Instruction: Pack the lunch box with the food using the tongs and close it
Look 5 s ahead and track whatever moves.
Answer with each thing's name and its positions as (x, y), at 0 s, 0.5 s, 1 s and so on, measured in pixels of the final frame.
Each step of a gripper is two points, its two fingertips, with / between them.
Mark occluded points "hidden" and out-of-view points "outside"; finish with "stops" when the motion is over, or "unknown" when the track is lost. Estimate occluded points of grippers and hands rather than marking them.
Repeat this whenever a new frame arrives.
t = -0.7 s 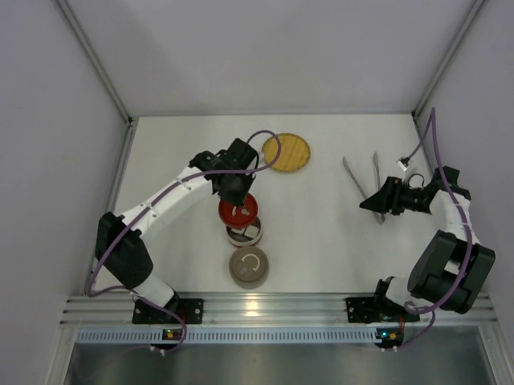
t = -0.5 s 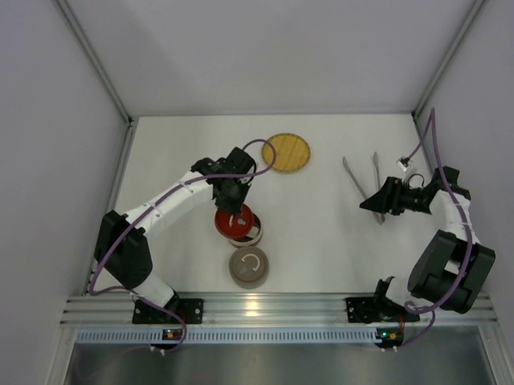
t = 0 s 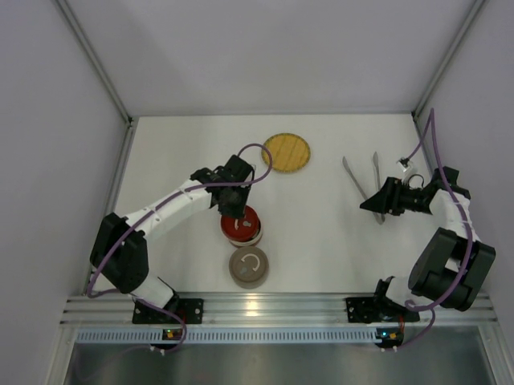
red round lid with white handle: (239, 223) (242, 225) (244, 225) (254, 213) (255, 205) (256, 205) (259, 206) (257, 210) (260, 211) (268, 210) (278, 223)
round lunch box container with food: (244, 230) (244, 230) (245, 229) (254, 217) (256, 210) (256, 209) (260, 210) (258, 214) (260, 215) (268, 213) (278, 225)
robot's left gripper: (239, 218)/(241, 218) (242, 221)/(243, 221) (243, 221)/(244, 222) (257, 201)/(258, 201) (254, 199)/(255, 199) (259, 204)/(260, 204) (260, 200)/(261, 200) (254, 206)/(255, 206) (258, 204)/(259, 204) (271, 207)/(272, 208) (283, 221)/(283, 223)

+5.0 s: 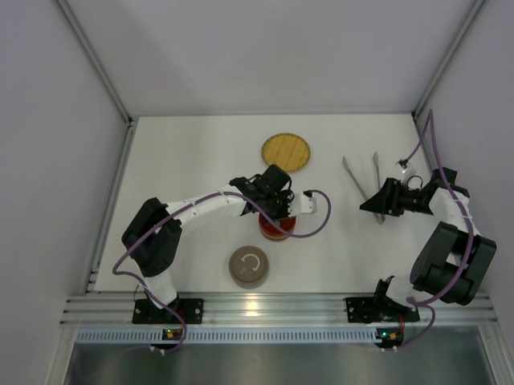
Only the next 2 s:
red round lid with white handle: (277, 221) (285, 252) (289, 270) stops
round lunch box container with food: (277, 223) (285, 254) (289, 273) stops
robot's left gripper: (281, 219)/(281, 221) (296, 259)/(295, 261) (291, 253)/(286, 281) (254, 169)/(271, 187) (182, 188)/(203, 186)
robot's right gripper: (361, 206)/(368, 208) (360, 206)/(368, 208) (360, 206)/(369, 208) (360, 206)/(373, 206) (362, 204)/(381, 202)

